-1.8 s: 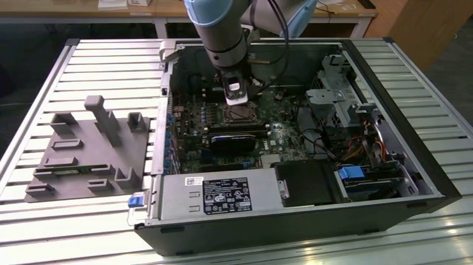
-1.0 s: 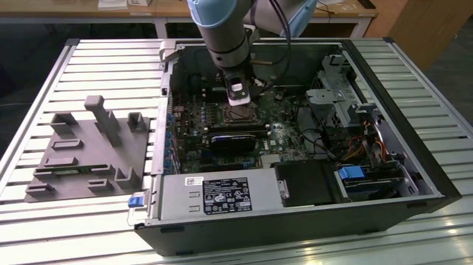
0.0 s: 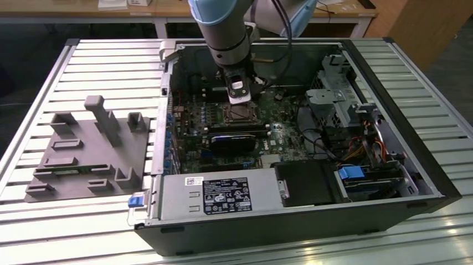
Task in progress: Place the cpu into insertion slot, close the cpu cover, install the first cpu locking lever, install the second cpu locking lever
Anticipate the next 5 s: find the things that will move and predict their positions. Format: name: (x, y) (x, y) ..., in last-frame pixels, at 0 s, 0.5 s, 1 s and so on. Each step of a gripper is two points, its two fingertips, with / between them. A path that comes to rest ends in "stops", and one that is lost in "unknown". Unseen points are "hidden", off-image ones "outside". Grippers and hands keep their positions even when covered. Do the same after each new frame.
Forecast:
gripper: (246, 100)/(246, 100) (246, 97)/(246, 97) (247, 94)/(247, 94) (247, 93)/(247, 93) (246, 95)/(246, 95) (245, 98)/(244, 98) (241, 101)/(241, 101) (241, 103)/(240, 103) (242, 106)/(242, 106) (243, 108)/(243, 108) (244, 110)/(244, 110)

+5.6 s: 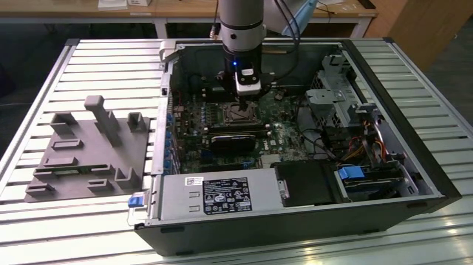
gripper: (244, 111)/(244, 111) (244, 110)/(244, 110) (244, 108)/(244, 108) (245, 106)/(245, 105) (245, 105)/(245, 105) (245, 105)/(245, 105) (245, 105)/(245, 105) (245, 105)/(245, 105) (245, 104)/(245, 104) (245, 102)/(245, 102) (246, 99)/(246, 99)

